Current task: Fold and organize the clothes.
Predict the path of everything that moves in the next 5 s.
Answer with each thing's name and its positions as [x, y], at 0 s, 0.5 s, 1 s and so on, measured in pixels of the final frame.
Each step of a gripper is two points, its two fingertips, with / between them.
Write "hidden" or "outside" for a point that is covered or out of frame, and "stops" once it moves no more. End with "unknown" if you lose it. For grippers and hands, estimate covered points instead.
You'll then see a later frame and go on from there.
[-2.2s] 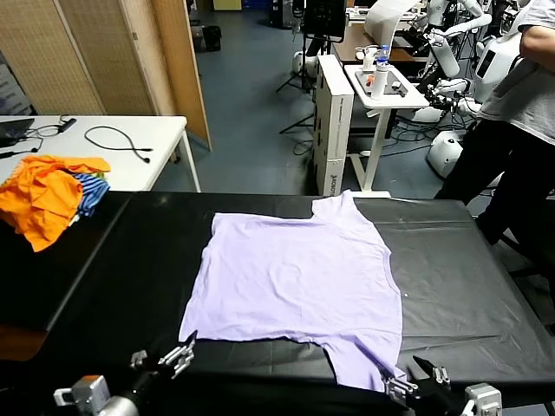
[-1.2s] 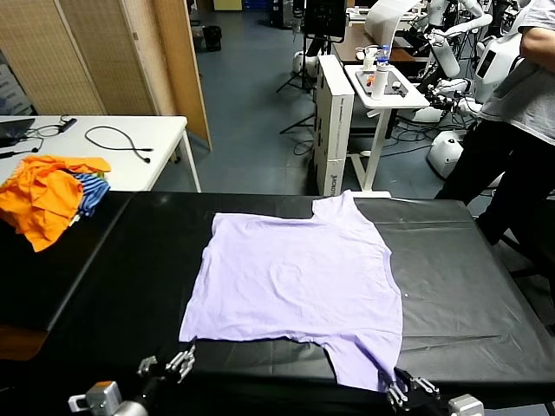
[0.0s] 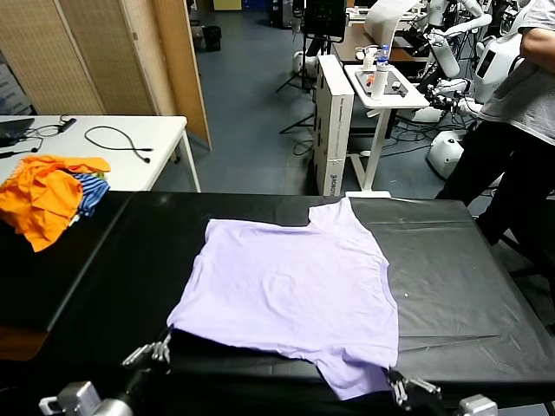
lavender T-shirt: [295, 292] [291, 270] [291, 269] [291, 268] [292, 267] [292, 267] [293, 268] [296, 271] [284, 293] [285, 298] [285, 298]
robot's left gripper: [174, 321]/[178, 320] [185, 286]/[188, 285] [186, 277]/[189, 277] [188, 272]/[191, 272] [184, 276]/[200, 273] [172, 294]/[204, 289] [179, 298]/[201, 294] [187, 299]/[190, 299] [168, 327]/[171, 327] [141, 335]/[179, 329] [150, 282]/[185, 275]
robot's right gripper: [385, 330]/[382, 331] [377, 275]/[374, 275] [358, 258]/[356, 259] [367, 258]/[364, 259] [384, 266]/[362, 270] [411, 290]/[378, 296] [393, 300]/[382, 303] [391, 312]/[388, 313] [387, 333]/[381, 335] [408, 337]/[371, 347] [412, 264]/[377, 272]

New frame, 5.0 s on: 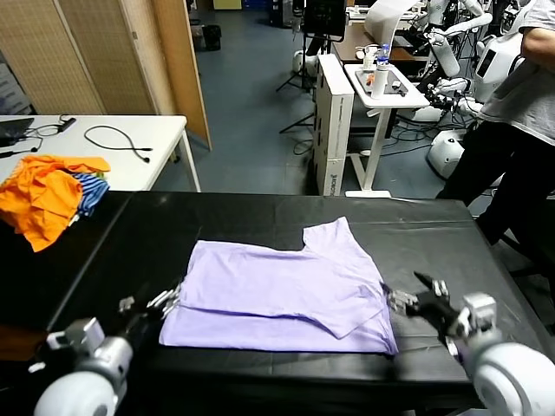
lavender T-shirt: [285, 298] [285, 298] [285, 298] [285, 298] [286, 298] [287, 296] [285, 295] [281, 296] [283, 304] [284, 311] [285, 317]
robot's left gripper: [150, 282]/[185, 275] [172, 252]/[202, 248] [184, 239]/[212, 238] [186, 239]/[214, 238] [201, 244]/[208, 244] [205, 245]/[208, 245] [197, 237]/[199, 237] [184, 247]/[187, 247] [185, 281]/[188, 281] [184, 307]/[187, 307] [157, 291]/[191, 290]
robot's right gripper: [412, 264]/[377, 272] [383, 236]/[353, 242] [373, 226]/[345, 233] [366, 227]/[339, 234] [357, 233]/[346, 235] [352, 235]/[349, 235] [353, 224]/[350, 224] [362, 230]/[359, 231] [376, 257]/[374, 258] [380, 304]/[375, 306] [392, 303]/[359, 314]

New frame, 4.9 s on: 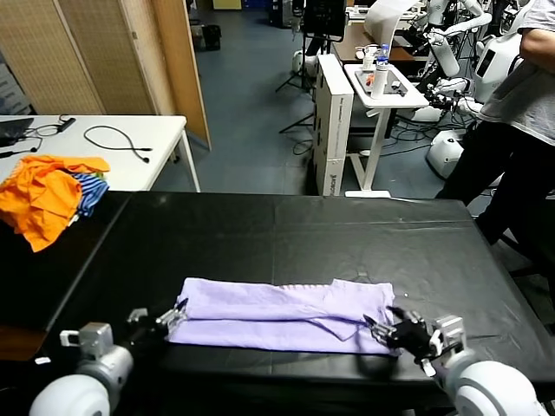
lavender T-shirt: [285, 317] [285, 317] [285, 317] [283, 314] [278, 305] [273, 303] [271, 303] [271, 303] [260, 302] [255, 300] [250, 298]
robot's left gripper: [162, 298]/[194, 299] [163, 274]/[196, 272] [172, 279]/[203, 277] [190, 282]/[200, 281] [189, 276]/[192, 276] [173, 274]/[190, 273] [153, 288]/[185, 284] [166, 297]/[186, 294] [166, 290]/[170, 290] [105, 273]/[111, 273] [199, 268]/[203, 267]
robot's right gripper: [390, 306]/[358, 318] [405, 279]/[371, 283] [401, 278]/[370, 276] [387, 280]/[373, 278] [379, 275]/[377, 275] [400, 269]/[373, 268] [406, 271]/[373, 271] [406, 271]/[373, 271] [402, 272]/[369, 272] [401, 278]/[368, 278] [409, 292]/[375, 291]

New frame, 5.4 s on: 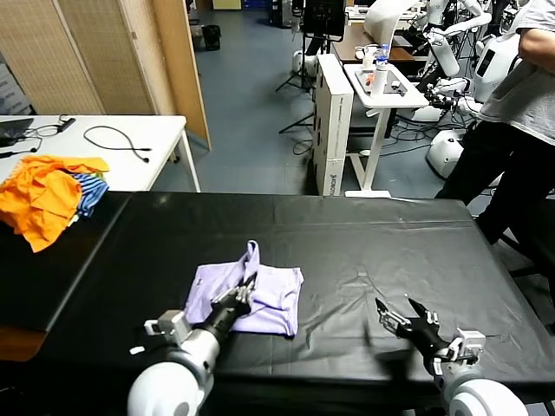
lavender T-shirt: [246, 296] [247, 298] [247, 299] [247, 299] [248, 299] [248, 299] [248, 299] [248, 299] [238, 298] [182, 295] [144, 288]
robot's left gripper: [254, 273]/[258, 272] [271, 277]/[275, 277] [262, 284]/[295, 284] [195, 269]/[229, 269] [180, 273]/[213, 272] [190, 284]/[220, 279] [193, 287]/[216, 276] [198, 287]/[214, 279] [203, 283]/[206, 282] [132, 268]/[136, 267] [90, 250]/[95, 249]
robot's right gripper: [407, 297]/[373, 296] [393, 294]/[360, 295] [352, 279]/[320, 286] [303, 276]/[274, 293] [311, 265]/[280, 278] [370, 253]/[337, 257] [378, 253]/[345, 256] [378, 252]/[345, 256] [382, 254]/[349, 257] [376, 260]/[343, 263] [373, 263]/[340, 266]

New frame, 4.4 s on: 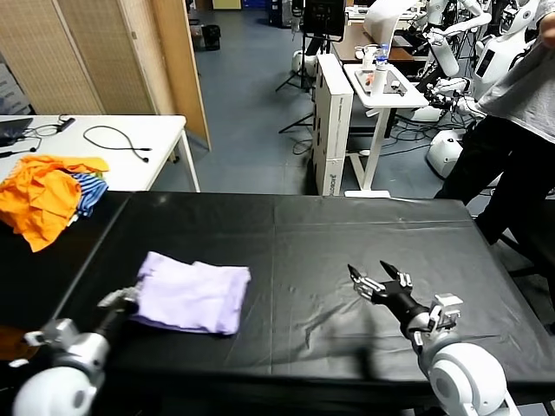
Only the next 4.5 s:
lavender T-shirt: [190, 296] [152, 290] [161, 291] [202, 298] [227, 302] [232, 304] [273, 297] [293, 293] stops
robot's left gripper: [152, 274]/[156, 273] [85, 249]/[90, 249] [179, 257]/[184, 256] [251, 274]/[267, 273] [209, 265]/[242, 267] [193, 267]/[227, 267] [191, 269]/[225, 269] [188, 271]/[221, 270] [170, 281]/[205, 280] [150, 318]/[188, 315]
robot's right gripper: [378, 259]/[345, 262] [373, 262]/[340, 265] [380, 266]/[347, 269] [361, 274]/[330, 277] [291, 306]/[263, 309] [286, 309]/[267, 311] [330, 299]/[327, 300] [367, 281]/[341, 287] [400, 279]/[364, 288] [412, 309]/[374, 317]

